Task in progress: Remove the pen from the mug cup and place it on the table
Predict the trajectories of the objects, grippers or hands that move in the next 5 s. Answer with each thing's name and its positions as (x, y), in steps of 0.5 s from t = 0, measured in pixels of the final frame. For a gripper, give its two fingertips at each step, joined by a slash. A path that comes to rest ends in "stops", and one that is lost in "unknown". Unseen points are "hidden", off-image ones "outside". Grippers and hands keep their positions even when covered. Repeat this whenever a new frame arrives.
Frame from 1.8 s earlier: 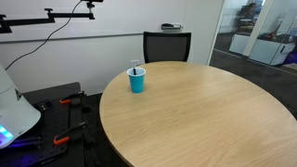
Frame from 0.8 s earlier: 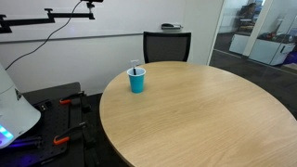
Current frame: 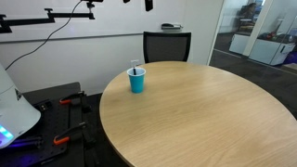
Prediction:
gripper: (150, 10)/(129, 3) (153, 20)/(129, 10) (148, 22)/(124, 11) (147, 22)/(124, 14) (146, 30)/(124, 27) (148, 39)/(129, 40) (148, 42)/(129, 43) (146, 47)/(128, 49) (144, 56)/(127, 59) (138, 64)/(129, 66) (137, 67)/(130, 69)

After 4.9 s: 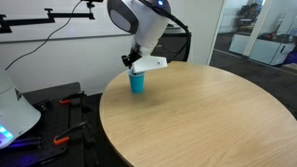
orange and black pen: (136, 78) (136, 78) (136, 78) (136, 78) (137, 79) (138, 79) (139, 78) (138, 69) (143, 58) (148, 48) (155, 47)
gripper: (137, 67)/(130, 68) (138, 69)/(131, 70) (139, 70)/(132, 71) (139, 71)/(133, 72) (139, 72)/(133, 73) (137, 73)/(135, 74) (139, 72)/(137, 72) (139, 62)/(137, 62) (135, 48)/(133, 49) (146, 39)/(144, 40) (153, 39)/(150, 40)

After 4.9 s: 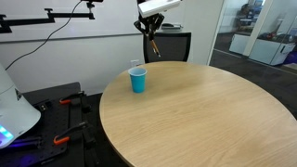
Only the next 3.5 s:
orange and black pen: (155, 47) (160, 47) (169, 46) (171, 50) (170, 58) (169, 69) (169, 75) (169, 80)
gripper: (153, 39)/(150, 39) (158, 39)/(156, 40) (169, 40)/(167, 41) (169, 44)/(167, 45) (169, 55)/(167, 55) (167, 64)/(166, 65) (167, 73)/(165, 74) (174, 60)/(165, 64)

